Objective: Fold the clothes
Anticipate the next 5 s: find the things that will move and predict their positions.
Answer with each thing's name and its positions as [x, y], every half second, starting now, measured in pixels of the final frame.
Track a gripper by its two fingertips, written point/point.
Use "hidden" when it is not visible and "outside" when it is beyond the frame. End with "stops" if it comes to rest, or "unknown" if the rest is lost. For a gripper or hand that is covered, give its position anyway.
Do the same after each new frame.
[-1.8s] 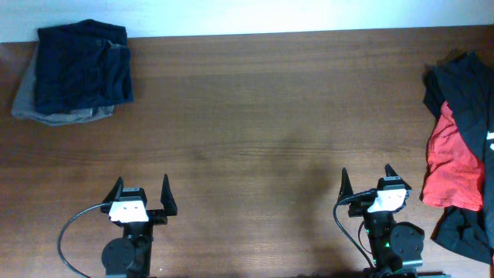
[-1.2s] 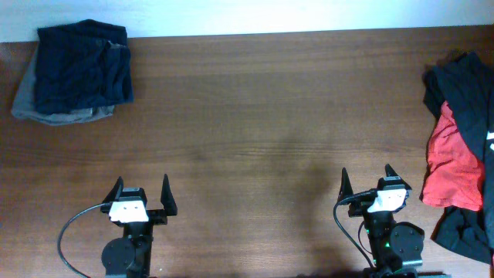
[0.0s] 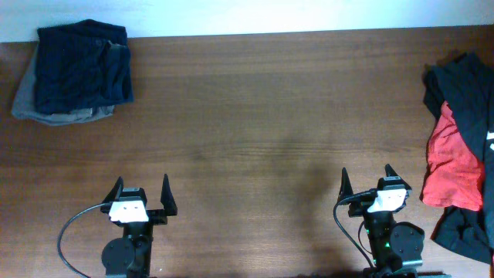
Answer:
robot's right gripper: [345, 169]/[386, 166] [345, 169]/[386, 166] [345, 169]/[386, 166] [345, 169]/[386, 166] [345, 169]/[386, 166] [329, 173]/[366, 160] [358, 150]/[404, 146] [464, 119]/outside outside outside outside

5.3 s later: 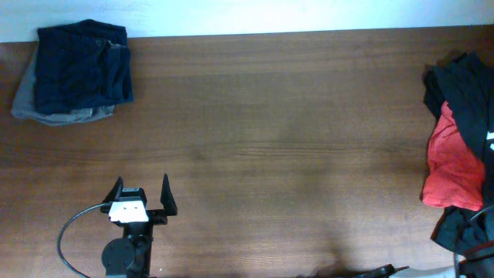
dark green t-shirt: [474, 107] [474, 107] [474, 107] [474, 107] [472, 107] [448, 110] [373, 111] [337, 116] [302, 121] [281, 124] [281, 124]
robot's right gripper: outside outside outside outside outside [422, 84]/[422, 84] [252, 99]/[252, 99] [211, 123]/[223, 117] [275, 112]/[297, 115] [246, 140]/[275, 139] [215, 162]/[246, 163]

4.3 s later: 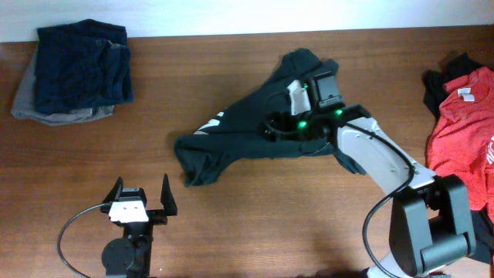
robot's right gripper: [259, 129]/[286, 131] [227, 155]/[257, 156] [210, 179]/[236, 172] [208, 184]/[229, 173] [191, 175]/[212, 170] [194, 172]/[205, 172] [197, 153]/[197, 153] [171, 101]/[178, 97] [214, 115]/[245, 106] [263, 109]/[299, 103] [326, 99]/[363, 110]

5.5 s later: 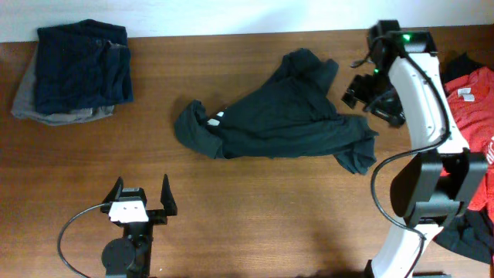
robot's left gripper: [120, 180]/[162, 176] [120, 180]/[162, 176] [131, 168]/[174, 173] [137, 136]/[179, 144] [179, 112]/[213, 115] [184, 125]/[218, 122] [178, 141]/[209, 125] [194, 138]/[194, 138] [190, 127]/[190, 127] [189, 128]/[189, 128] [188, 122]/[188, 122]
robot's right gripper: [354, 108]/[389, 126] [358, 118]/[389, 139] [367, 119]/[400, 142] [374, 120]/[407, 144] [381, 127]/[415, 154] [379, 149]/[407, 177] [378, 157]/[404, 186] [380, 161]/[398, 181] [367, 149]/[394, 177] [352, 157]/[375, 177] [367, 158]/[368, 159]

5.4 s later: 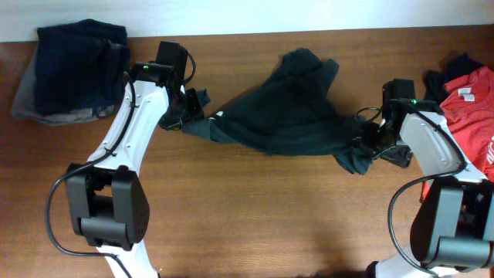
dark green t-shirt: [286, 116] [286, 116] [291, 108] [296, 117] [295, 109] [290, 98] [287, 97] stops
robot's left gripper: [187, 121]/[187, 121] [187, 121]/[187, 121] [184, 110]/[184, 110] [158, 73]/[158, 73] [144, 56]/[144, 56] [153, 56]/[188, 48] [168, 112]/[202, 103] [201, 142]/[234, 134] [211, 145]/[241, 132] [212, 157]/[239, 142] [219, 157]/[232, 149]
robot's right gripper: [358, 147]/[392, 161] [355, 149]/[370, 153] [366, 143]/[366, 143] [398, 98]/[398, 98] [403, 74]/[406, 75] [384, 68]/[420, 83] [399, 98]/[439, 116] [394, 103]/[434, 122] [394, 106]/[434, 125] [394, 107]/[433, 126] [389, 114]/[428, 132]

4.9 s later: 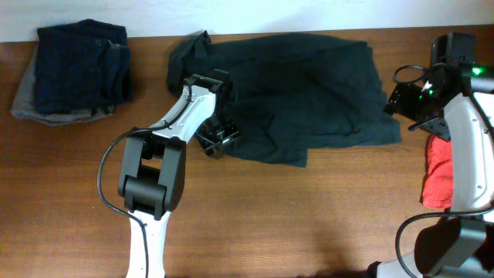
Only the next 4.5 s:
dark green t-shirt: [283, 96] [282, 96] [276, 98] [270, 101] [270, 102] [268, 106] [267, 113] [266, 122] [264, 122] [261, 115]
robot's left gripper: [217, 157]/[234, 147] [224, 153]/[224, 153] [207, 158]/[207, 158] [194, 160]/[194, 160] [192, 162]/[192, 162] [189, 170]/[189, 170] [169, 171]/[169, 171] [159, 169]/[159, 169] [156, 148]/[156, 148] [160, 124]/[160, 124]
robot's right gripper: [392, 111]/[431, 130] [374, 119]/[408, 137] [364, 134]/[393, 153] [362, 141]/[385, 158] [361, 148]/[385, 165] [373, 159]/[373, 159] [385, 165]/[385, 165] [398, 165]/[398, 165] [398, 157]/[398, 158] [400, 135]/[400, 135]

